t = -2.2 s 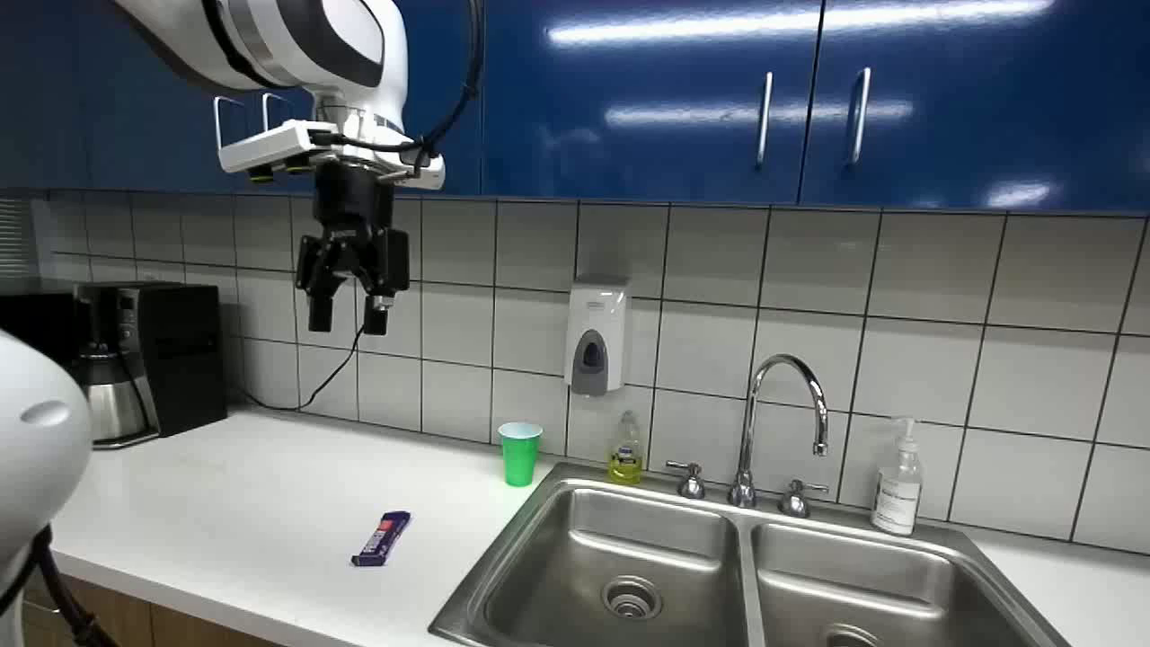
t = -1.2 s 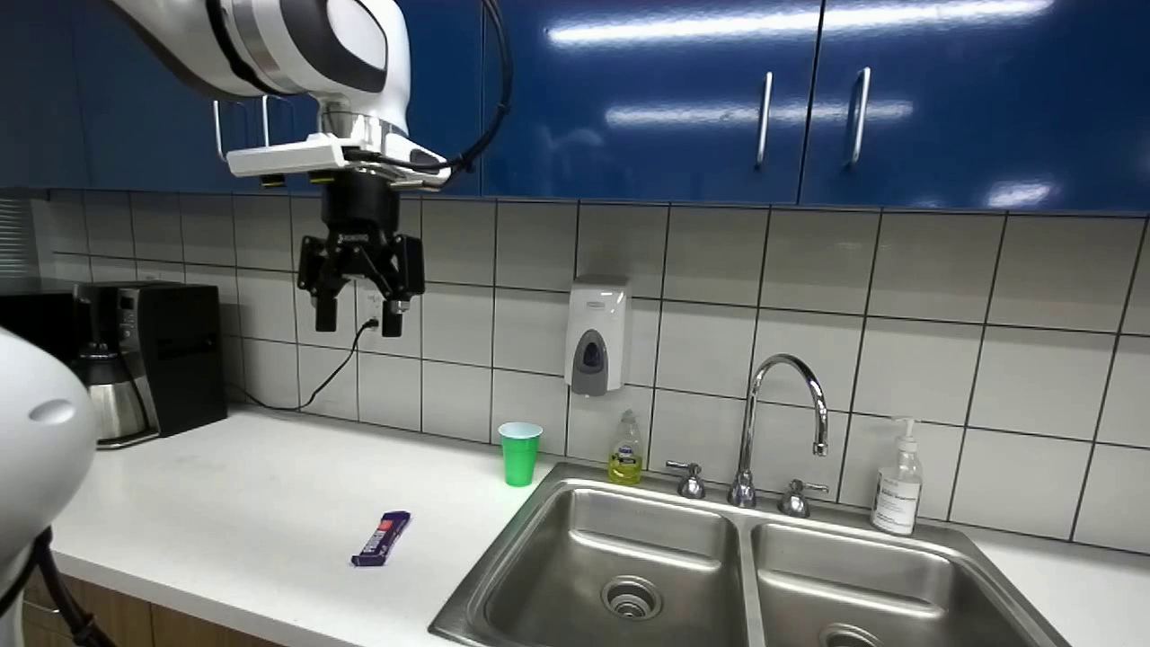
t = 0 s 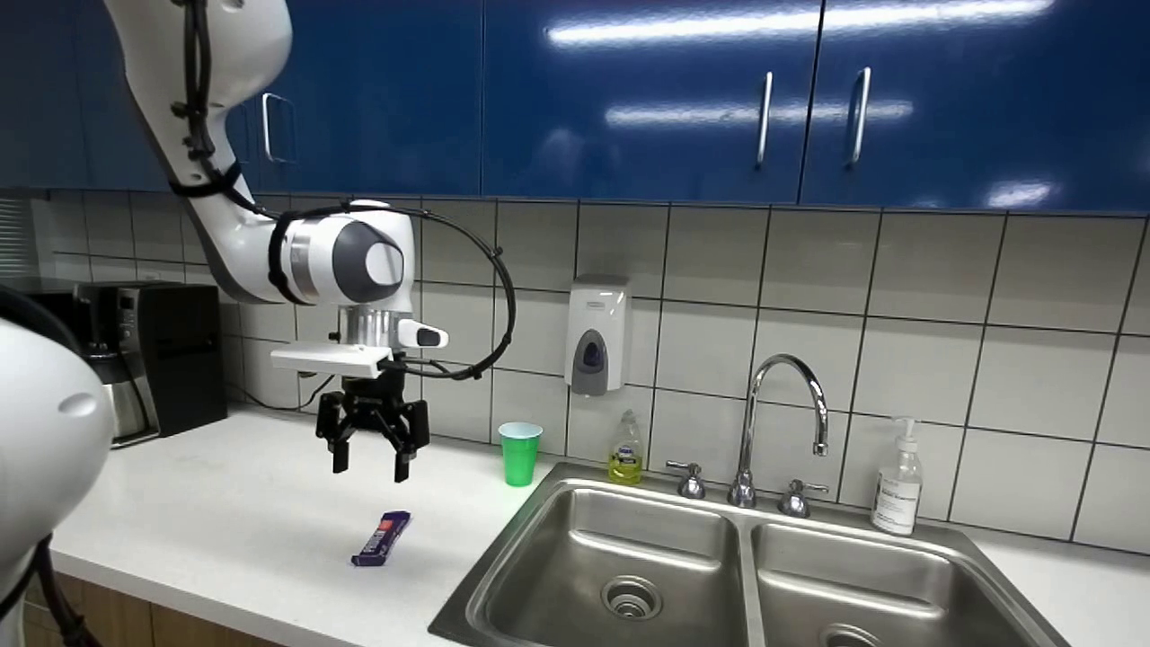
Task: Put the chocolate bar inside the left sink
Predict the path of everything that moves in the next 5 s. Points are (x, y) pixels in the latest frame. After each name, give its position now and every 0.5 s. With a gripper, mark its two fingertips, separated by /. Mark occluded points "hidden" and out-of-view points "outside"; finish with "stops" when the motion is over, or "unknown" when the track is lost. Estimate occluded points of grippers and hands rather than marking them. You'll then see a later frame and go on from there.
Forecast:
purple chocolate bar: (381, 539) (381, 539) (381, 539) (381, 539) (381, 539) (381, 539) (381, 539) (381, 539) (379, 539) (376, 535) (376, 515)
gripper: (402, 477)/(343, 471) (405, 519)/(347, 516) (404, 536)/(348, 535) (407, 539)/(355, 540) (412, 536)/(361, 537) (415, 534)/(366, 535) (415, 533)/(366, 535) (414, 534)/(365, 535) (396, 537)/(367, 538) (392, 539)/(371, 540) (395, 516)/(374, 517)

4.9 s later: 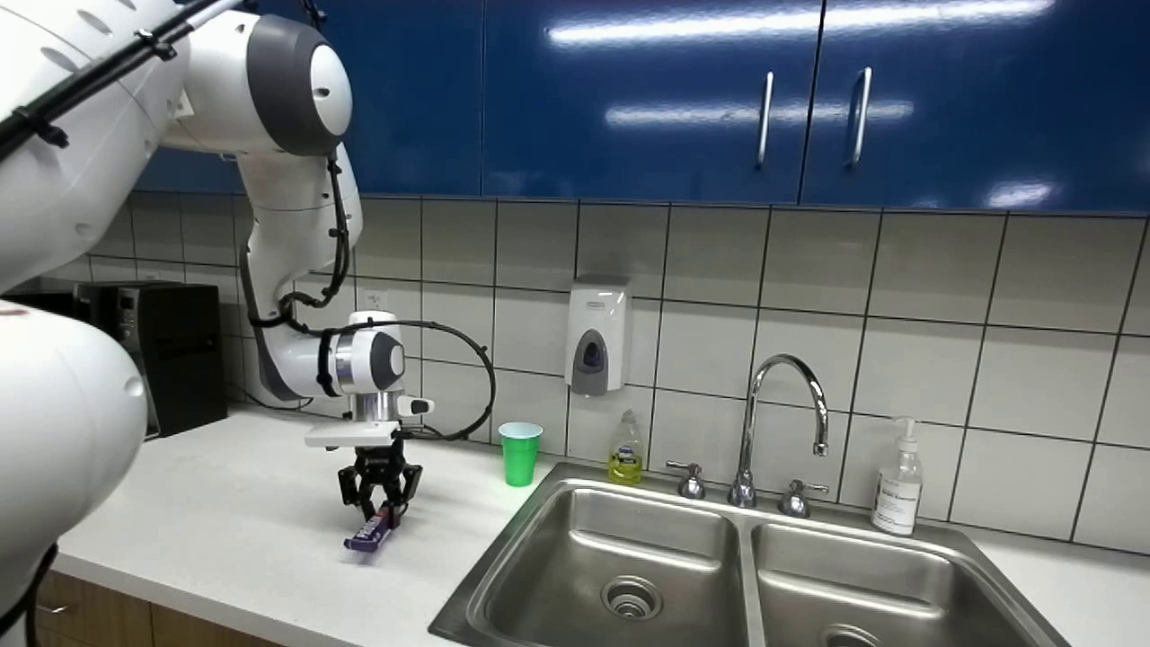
purple chocolate bar: (376, 527) (374, 488) (390, 472) (436, 478) (495, 493) (546, 509) (587, 525) (600, 550) (597, 582) (594, 602) (591, 621)
gripper: (395, 528)/(373, 528) (393, 486)/(371, 487) (404, 472)/(382, 472) (456, 480)/(435, 479) (515, 498)/(495, 494) (574, 517)/(554, 511) (608, 533)/(589, 528) (617, 558)/(598, 551) (615, 590)/(596, 583) (610, 617)/(592, 611) (607, 634)/(589, 627)

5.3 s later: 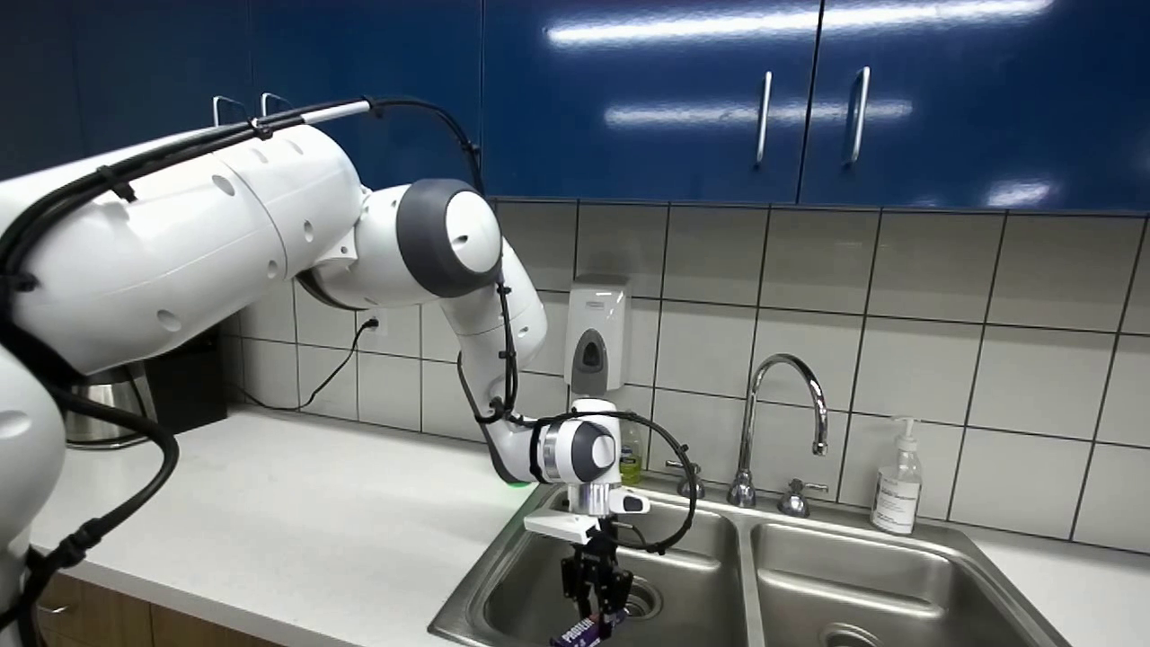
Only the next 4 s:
gripper: (607, 639)/(589, 632) (608, 645)/(588, 637) (623, 623)/(582, 609) (628, 583)/(588, 569) (619, 548)/(579, 534) (572, 519)/(530, 508) (505, 512)/(457, 503) (438, 512)/(385, 503) (402, 506)/(344, 499)

